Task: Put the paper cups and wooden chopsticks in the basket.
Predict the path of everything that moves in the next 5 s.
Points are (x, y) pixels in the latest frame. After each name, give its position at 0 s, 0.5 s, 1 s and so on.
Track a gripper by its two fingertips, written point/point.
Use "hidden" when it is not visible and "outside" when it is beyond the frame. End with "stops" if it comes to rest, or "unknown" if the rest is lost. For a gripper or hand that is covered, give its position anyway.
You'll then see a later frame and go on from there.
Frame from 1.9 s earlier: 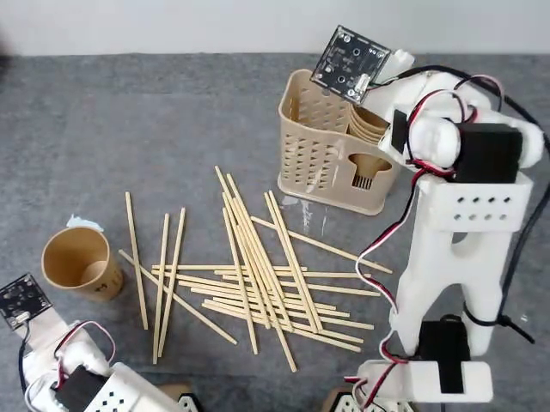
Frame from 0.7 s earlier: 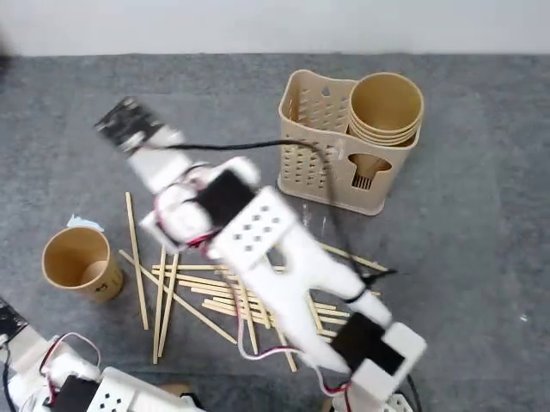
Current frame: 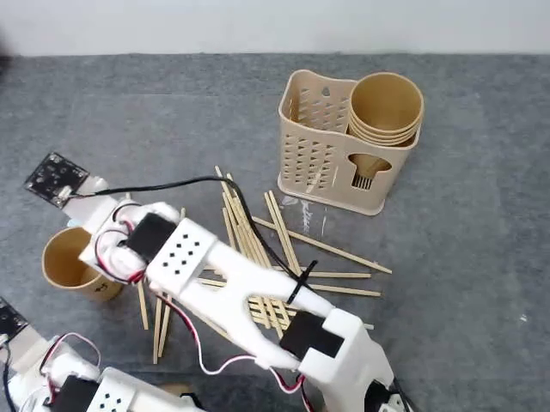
brown paper cup: (82, 264) (88, 266) (110, 242) (176, 182) (323, 114) (379, 104) (391, 106) stops
left gripper: (62, 374)/(69, 367) (62, 374)/(69, 367) (62, 374)/(69, 367) (62, 374)/(69, 367) (62, 374)/(69, 367) (62, 374)/(69, 367) (62, 374)/(69, 367) (62, 374)/(69, 367) (63, 355)/(71, 349) (74, 331)/(84, 329) (86, 323)/(96, 322)
right gripper: (105, 268)/(123, 249) (107, 267)/(113, 261) (131, 233)/(137, 227) (203, 166)/(209, 160) (351, 100)/(359, 96) (407, 93)/(415, 90) (421, 93)/(432, 91) (410, 93)/(431, 90) (399, 146)/(425, 142) (359, 208)/(385, 201) (298, 237)/(323, 226)

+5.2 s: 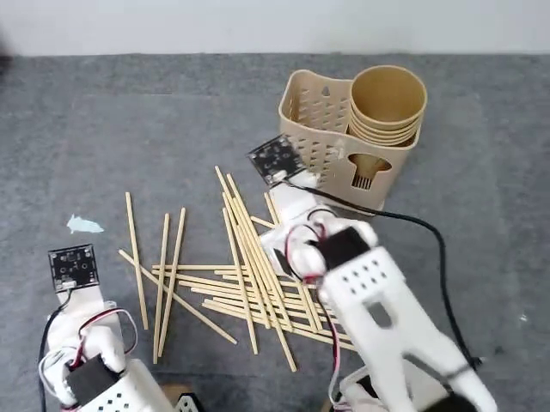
wooden chopstick: (290, 263) (290, 263) (294, 259) (298, 256) (298, 205) (298, 143) (297, 81) (307, 69) (313, 87) (300, 111) (297, 115)
wooden chopstick: (296, 260) (296, 260) (299, 257) (302, 253) (302, 203) (301, 141) (300, 79) (310, 67) (316, 85) (312, 111) (311, 116)
wooden chopstick: (321, 245) hidden hidden (311, 259) stops
right gripper: (275, 243)/(299, 230) (265, 230)/(289, 218) (271, 227)/(287, 218) (277, 224)/(286, 219) (275, 166)/(283, 162) (271, 95)/(281, 90) (266, 24)/(279, 19) (284, 25)/(298, 19) (296, 42)/(322, 35) (282, 74)/(314, 64) (254, 171)/(281, 158)

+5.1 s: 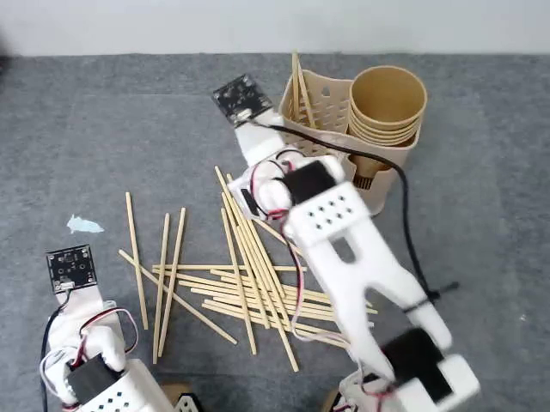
wooden chopstick: (256, 238) (255, 237) (253, 236) (238, 220) (219, 201) (200, 182) (212, 141) (232, 95) (257, 87) (278, 98) (290, 123)
wooden chopstick: (262, 264) (261, 264) (261, 264) (250, 250) (236, 232) (223, 215) (232, 173) (246, 125) (266, 116) (285, 127) (301, 155)
wooden chopstick: (244, 228) (244, 228) (244, 228) (244, 226) (245, 224) (245, 222) (243, 219) (240, 216) stops
wooden chopstick: (239, 282) (230, 283) (221, 284) (212, 286) (204, 288) (196, 290) stops
wooden chopstick: (246, 260) (238, 262) (229, 265) (227, 265) stops
right gripper: (247, 194)/(273, 180) (241, 205)/(262, 194) (235, 216)/(251, 208) (223, 209)/(237, 202) (210, 197)/(221, 191) (197, 186)/(205, 180) (202, 134)/(213, 127) (213, 71)/(227, 64) (235, 55)/(249, 49) (256, 64)/(270, 58) (270, 90)/(285, 84)

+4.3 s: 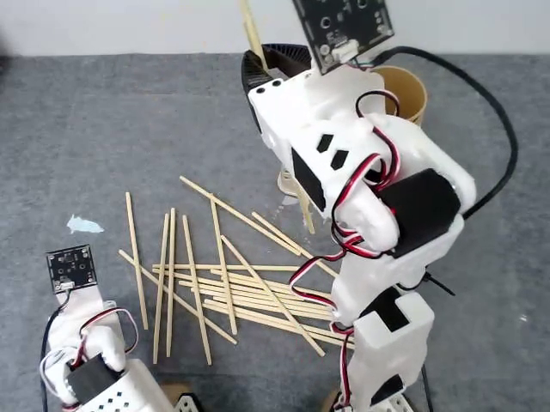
wooden chopstick: (272, 88) (285, 113) (298, 138) (309, 156) (314, 149) (322, 97) (332, 48) (320, 82) (303, 122) stops
wooden chopstick: (279, 116) (294, 144) (310, 172) (320, 191) (321, 181) (325, 122) (332, 66) (324, 90) (313, 116) stops
right gripper: (250, 53)/(264, 47) (265, 80)/(279, 73) (279, 106)/(294, 99) (290, 125)/(305, 119) (297, 119)/(311, 114) (311, 62)/(325, 59) (326, 0)/(338, 0) (328, 8)/(352, 4) (301, 73)/(341, 63) (260, 183)/(290, 169) (243, 235)/(267, 220)

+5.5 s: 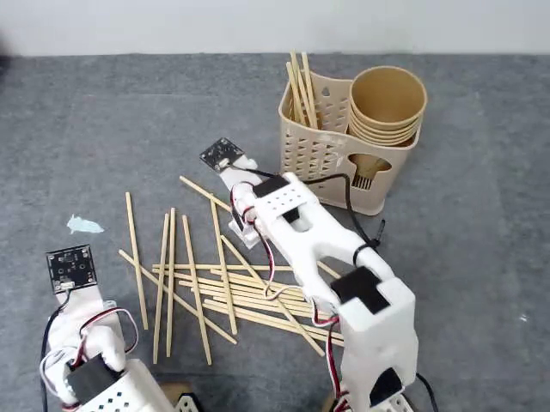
wooden chopstick: (240, 215) (243, 224) (244, 223) (245, 222) (243, 224) (240, 227) (237, 229) (239, 229) (245, 221) (232, 184) (236, 115)
wooden chopstick: (309, 258) (302, 269) (302, 269) hidden hidden hidden hidden hidden (308, 261) (313, 251) hidden
wooden chopstick: (223, 265) (220, 264) (220, 264) (220, 264) (223, 261) (228, 258) (234, 255) stops
right gripper: (245, 236)/(266, 221) (256, 239)/(263, 234) (254, 235)/(261, 230) (254, 235)/(261, 230) (253, 238)/(259, 232) (249, 240)/(256, 234) (246, 242)/(252, 236) (252, 243)/(258, 237) (264, 237)/(269, 231) (260, 209)/(267, 203) (259, 143)/(269, 136)

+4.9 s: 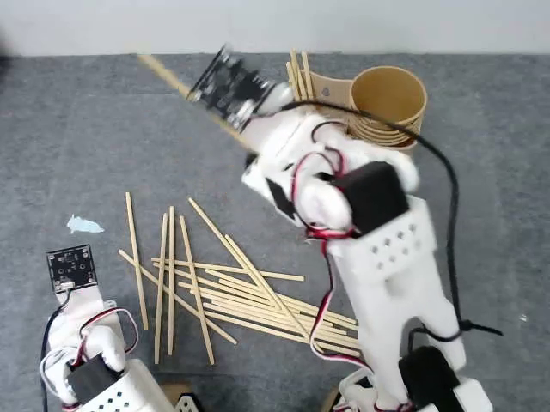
wooden chopstick: (225, 126) (278, 72) (331, 17) (337, 21) (326, 50) (312, 106) (304, 137) stops
wooden chopstick: hidden hidden (327, 76) (326, 89) (318, 110) hidden (310, 127) stops
right gripper: (252, 159)/(262, 151) (286, 79)/(297, 76) (320, 0)/(332, 0) (331, 0)/(343, 0) (319, 58)/(332, 57) (307, 94)/(331, 89) (277, 164)/(305, 152) (242, 229)/(265, 214) (220, 263)/(239, 247) (227, 262)/(241, 251) (234, 262)/(242, 255)

